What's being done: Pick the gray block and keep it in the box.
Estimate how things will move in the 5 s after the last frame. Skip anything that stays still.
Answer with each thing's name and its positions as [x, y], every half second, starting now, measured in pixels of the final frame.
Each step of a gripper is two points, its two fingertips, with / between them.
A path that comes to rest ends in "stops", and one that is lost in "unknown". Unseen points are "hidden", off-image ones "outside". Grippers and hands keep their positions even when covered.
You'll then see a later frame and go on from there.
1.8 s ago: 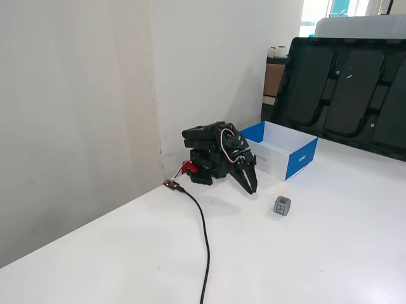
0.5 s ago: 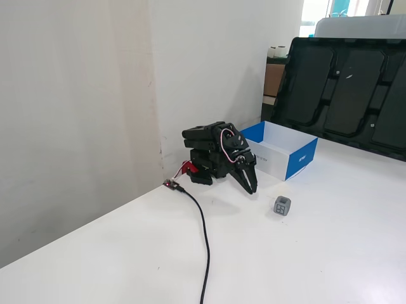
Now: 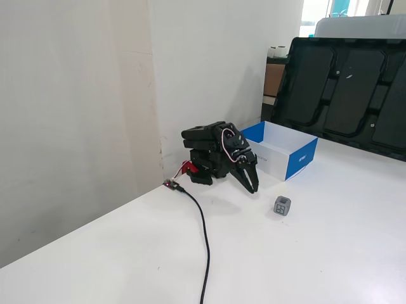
gripper: [256, 192]/[256, 192] [257, 191]/[257, 191] [259, 189]/[259, 189] [257, 190]/[257, 190] [261, 187]/[261, 187] [264, 187]/[268, 186] [265, 189]/[279, 189] [270, 195]/[286, 196] [273, 201]/[290, 204] [276, 203]/[291, 205] [280, 203]/[289, 204]

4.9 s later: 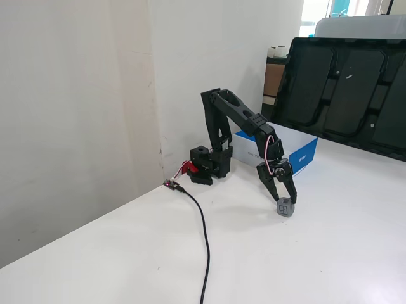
gray block: [285, 207] [292, 189] [298, 172] [301, 154] [298, 138] [286, 128] [277, 132] [278, 149] hidden hidden hidden
gripper: [280, 203]/[289, 204] [280, 201]/[290, 202] [293, 176]/[303, 173] [296, 151]/[304, 146] [291, 138]/[298, 132] [278, 128]/[284, 122] [269, 133]/[274, 128] [270, 135]/[275, 129] [281, 143]/[281, 143] [271, 182]/[271, 182] [257, 189]/[257, 189]

